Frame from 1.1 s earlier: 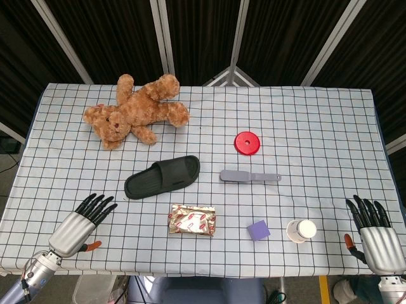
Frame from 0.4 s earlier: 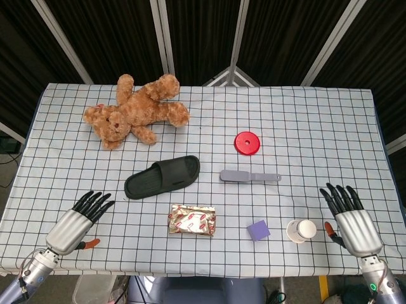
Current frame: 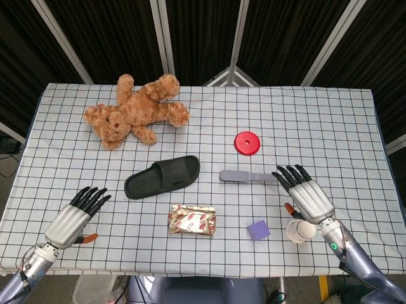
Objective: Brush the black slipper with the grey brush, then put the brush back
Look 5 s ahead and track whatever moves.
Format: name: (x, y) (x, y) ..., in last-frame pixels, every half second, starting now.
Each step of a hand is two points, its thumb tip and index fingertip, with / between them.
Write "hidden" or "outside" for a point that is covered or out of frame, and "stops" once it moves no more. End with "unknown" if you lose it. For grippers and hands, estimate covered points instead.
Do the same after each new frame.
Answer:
grey brush: (250, 177) (250, 177) (250, 177) (250, 177) (250, 176) (248, 176) (245, 176) (223, 182) (186, 186) (174, 180) (177, 175)
left robot hand: (98, 235)/(111, 196) (96, 233)/(109, 194) (95, 232)/(107, 191) (95, 231)/(107, 191) (94, 231)/(106, 191) (95, 232)/(108, 192) (101, 234)/(117, 196) (133, 227)/(151, 189) (133, 224)/(149, 191) (130, 221)/(144, 187) (132, 220)/(146, 186)
right robot hand: (286, 203)/(272, 172) (254, 186)/(240, 161) (244, 186)/(232, 165) (239, 185)/(227, 167) (236, 184)/(228, 169) (234, 184)/(227, 171) (229, 182)/(224, 169) (209, 190)/(202, 177) (171, 195)/(165, 181) (159, 186)/(154, 171) (162, 180)/(158, 166)

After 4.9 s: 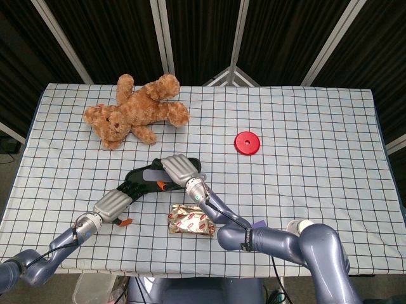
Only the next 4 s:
grey brush: (174, 176) (191, 168) (200, 169) (187, 177) (192, 179) (207, 174) (223, 169) (254, 171) (265, 179)
left robot hand: (132, 220)/(146, 186) (133, 220)/(147, 186) (133, 220)/(147, 186) (137, 219)/(153, 189) (136, 220)/(152, 189) (132, 222)/(147, 191) (130, 233)/(142, 189) (110, 233)/(120, 190) (109, 236)/(117, 193)
right robot hand: (159, 182)/(154, 167) (176, 174)/(171, 160) (185, 174)/(181, 160) (171, 185)/(167, 171) (175, 184)/(172, 169) (190, 177)/(187, 163) (207, 171)/(204, 158) (237, 173)/(233, 157) (249, 183)/(239, 159)

